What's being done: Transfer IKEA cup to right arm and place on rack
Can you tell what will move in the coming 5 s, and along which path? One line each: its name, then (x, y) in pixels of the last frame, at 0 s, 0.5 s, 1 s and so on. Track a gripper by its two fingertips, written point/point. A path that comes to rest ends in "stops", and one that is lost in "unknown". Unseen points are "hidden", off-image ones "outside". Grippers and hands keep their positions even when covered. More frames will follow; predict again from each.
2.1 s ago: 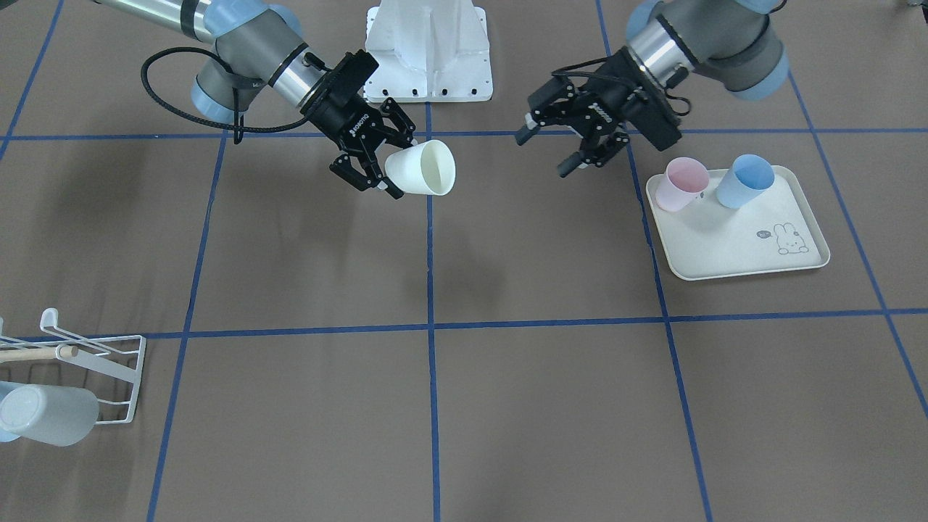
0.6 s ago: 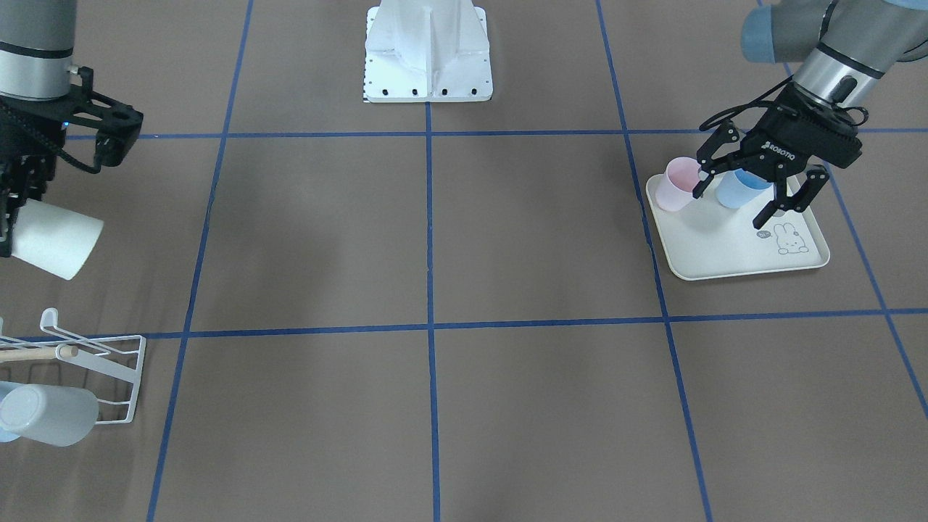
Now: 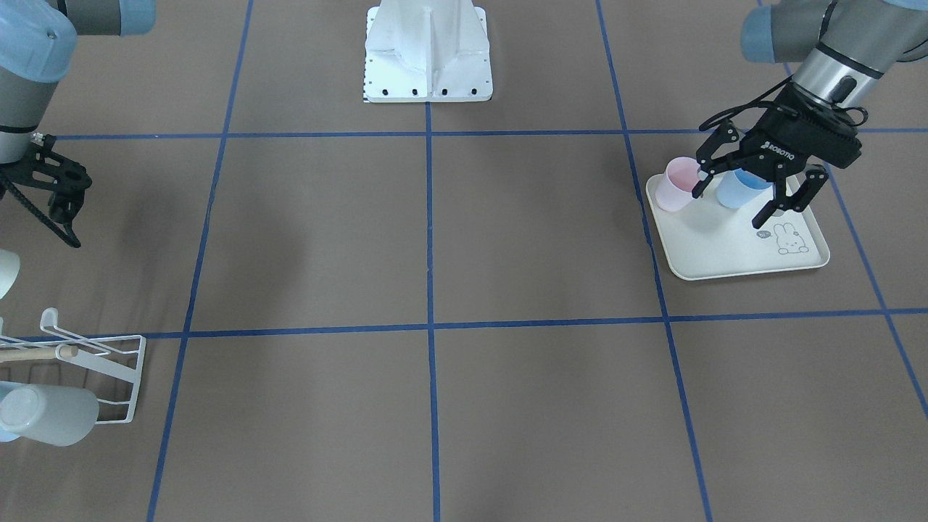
cream white cup: (1, 271) hidden hidden hidden (1, 313) (7, 321) (15, 332) (21, 339) stops
robot's left gripper: (752, 225)/(696, 197) (752, 225)/(696, 197) (751, 225)/(696, 197) (751, 225)/(695, 197) (751, 225)/(695, 197) (750, 225)/(694, 197) (750, 225)/(694, 197) (749, 225)/(694, 197) (756, 231)/(700, 205) (780, 239)/(721, 218) (812, 212)/(755, 194)
robot's right gripper: outside outside outside outside outside outside outside outside outside (100, 267)/(53, 305) (224, 230)/(169, 267)

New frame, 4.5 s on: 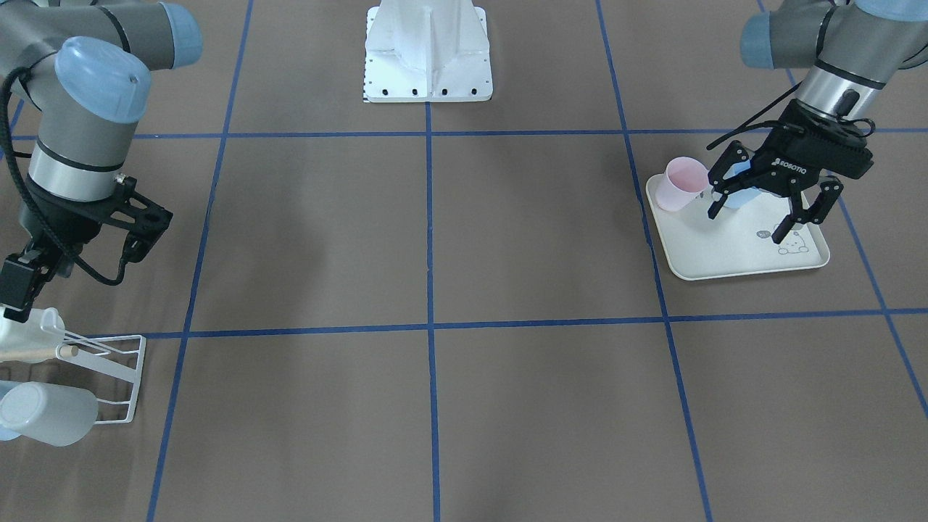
light blue cup: (744, 181) (744, 181) (744, 181) (745, 181) (751, 182) (734, 169) (696, 143) (658, 118) (581, 101) (482, 100) (452, 111)
robot's left gripper: (779, 240)/(720, 218) (811, 213)/(754, 195) (802, 198)/(751, 182) (792, 202)/(748, 185) (772, 198)/(763, 194) (809, 189)/(807, 188) (802, 181)/(800, 181) (723, 143)/(721, 142) (604, 116)/(603, 115) (499, 118)/(498, 117) (477, 127)/(476, 126)
robot's right gripper: (96, 268)/(48, 306) (221, 232)/(165, 268) (259, 210)/(207, 248) (259, 211)/(207, 248) (259, 211)/(207, 249) (268, 208)/(218, 245) (299, 197)/(254, 236) (359, 197)/(321, 237) (409, 169)/(378, 210) (428, 141)/(400, 182) (434, 134)/(404, 175)

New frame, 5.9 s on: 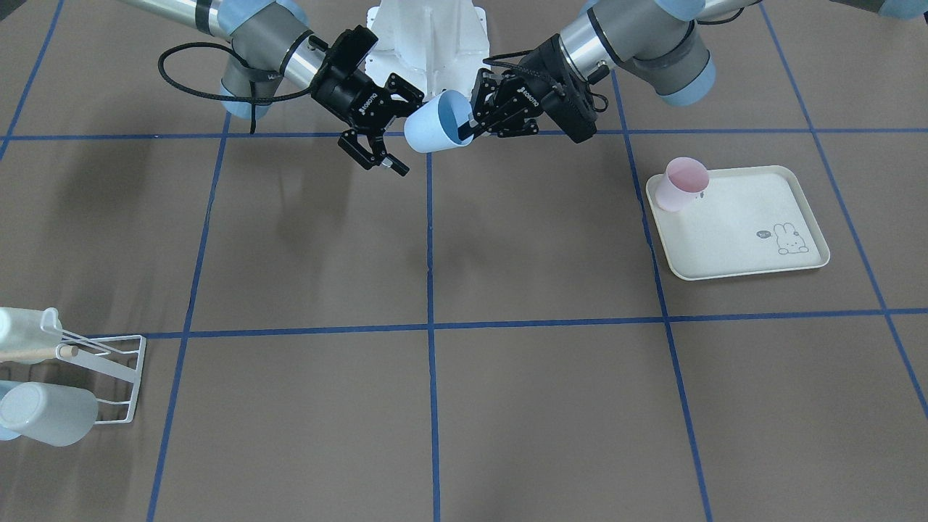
light blue cup: (438, 123) (437, 127) (434, 130) (432, 134) (425, 144) (409, 164) (393, 185) (296, 204) (183, 223) (98, 242) (74, 260)
robot's left gripper: (462, 137)/(461, 137) (461, 141)/(460, 140) (457, 146)/(456, 145) (454, 149)/(453, 148) (453, 149)/(445, 144) (495, 170)/(456, 140) (631, 213)/(587, 185) (777, 239)/(720, 214) (820, 241)/(758, 217) stops
robot's right gripper: (436, 132)/(408, 171) (437, 133)/(409, 170) (439, 131)/(412, 168) (440, 133)/(414, 168) (438, 141)/(417, 168) (430, 156)/(409, 181) (396, 187)/(373, 209) (312, 205)/(282, 223) (191, 221)/(157, 238) (43, 220)/(12, 245) outside

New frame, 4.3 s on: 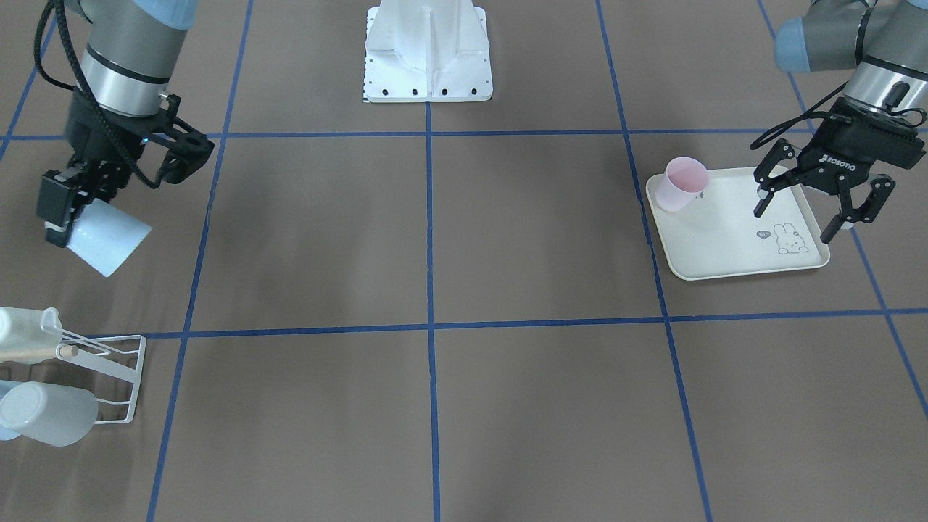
light blue cup: (106, 236) (82, 254) (58, 272) (34, 290) (36, 300) (40, 310) (47, 309) (57, 314) (67, 321) stops
robot's left gripper: (821, 240)/(759, 216) (821, 240)/(758, 217) (820, 240)/(757, 217) (819, 240)/(757, 216) (819, 239)/(757, 216) (818, 239)/(756, 216) (818, 239)/(756, 216) (818, 240)/(756, 216) (812, 240)/(751, 217) (781, 234)/(724, 210) (766, 216)/(715, 192)
robot's right gripper: (94, 221)/(62, 243) outside outside outside outside (2, 288)/outside (13, 290)/(6, 326) (30, 280)/(20, 327) (66, 288)/(45, 330) (163, 263)/(120, 298) (254, 234)/(200, 267)

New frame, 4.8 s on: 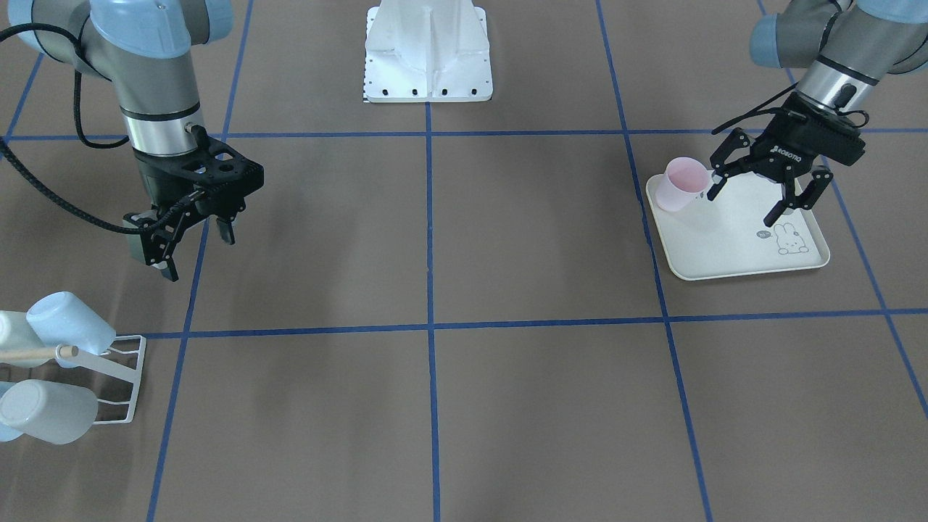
pink cup: (682, 184) (682, 184) (682, 184) (680, 182) (678, 180) (676, 177) (614, 155) (558, 140) (504, 126) (464, 119) (457, 124)
robot's left gripper: (764, 225)/(711, 201) (764, 210)/(714, 188) (731, 197)/(687, 178) (717, 195)/(695, 186) (705, 191)/(704, 190) (704, 182)/(703, 182) (652, 164)/(651, 163) (570, 138)/(570, 137) (519, 132)/(518, 131) (490, 132)/(489, 131) (482, 135)/(481, 135)
robot's right gripper: (222, 245)/(171, 278) (264, 232)/(209, 265) (265, 234)/(210, 267) (265, 234)/(210, 267) (267, 234)/(213, 267) (276, 235)/(225, 268) (336, 225)/(293, 261) (396, 201)/(365, 240) (432, 161)/(406, 198) (456, 133)/(432, 172) (459, 128)/(435, 167)

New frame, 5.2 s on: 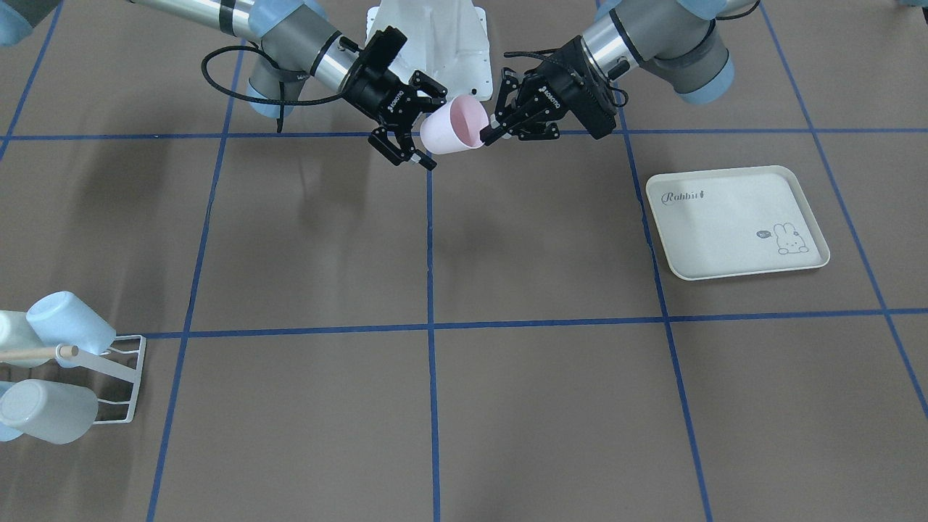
pink cup: (454, 126) (455, 130) (455, 134) (455, 134) (454, 134) (410, 151) (325, 185) (241, 219) (80, 221) hidden hidden
robot's left gripper: (483, 139)/(482, 138) (485, 149)/(484, 148) (484, 149)/(483, 148) (484, 149)/(483, 148) (493, 153)/(475, 136) (535, 170)/(497, 135) (658, 216)/(614, 185) (738, 230)/(688, 201) stops
robot's right gripper: (459, 127)/(436, 166) (460, 126)/(436, 165) (460, 127)/(437, 164) (460, 130)/(441, 160) (459, 131)/(441, 159) (448, 150)/(429, 177) (393, 184)/(370, 207) (244, 207)/(212, 226) (54, 205)/(21, 228) outside outside

